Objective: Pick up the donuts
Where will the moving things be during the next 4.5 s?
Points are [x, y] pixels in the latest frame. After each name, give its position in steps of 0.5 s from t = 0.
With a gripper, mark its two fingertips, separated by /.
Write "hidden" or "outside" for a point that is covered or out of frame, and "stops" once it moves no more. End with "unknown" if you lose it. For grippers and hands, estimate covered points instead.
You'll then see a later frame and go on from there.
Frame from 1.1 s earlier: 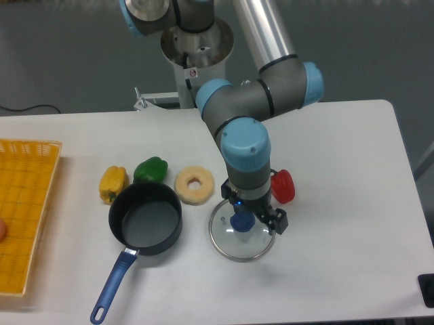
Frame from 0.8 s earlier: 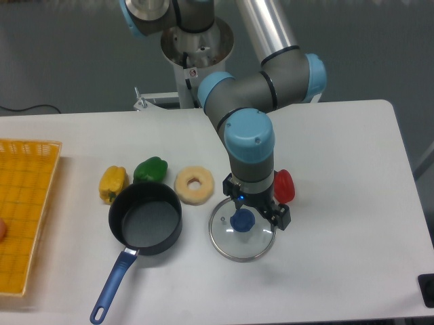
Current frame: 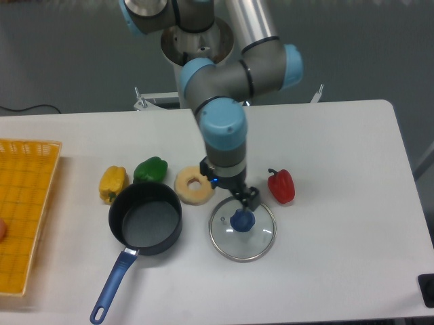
pale glazed donut: [194, 185] [194, 185] [194, 185] [194, 185] [194, 185] [195, 186] [196, 187] [211, 182] [225, 176] [229, 173]
gripper: [246, 206]/[217, 185] [213, 211]/[193, 185] [201, 207]/[188, 178] [200, 207]/[187, 178] [198, 211]/[187, 183] [197, 208]/[189, 188] [195, 203]/[191, 193] [209, 195]/[205, 185] [234, 187]/[227, 177] [236, 184]/[229, 174]

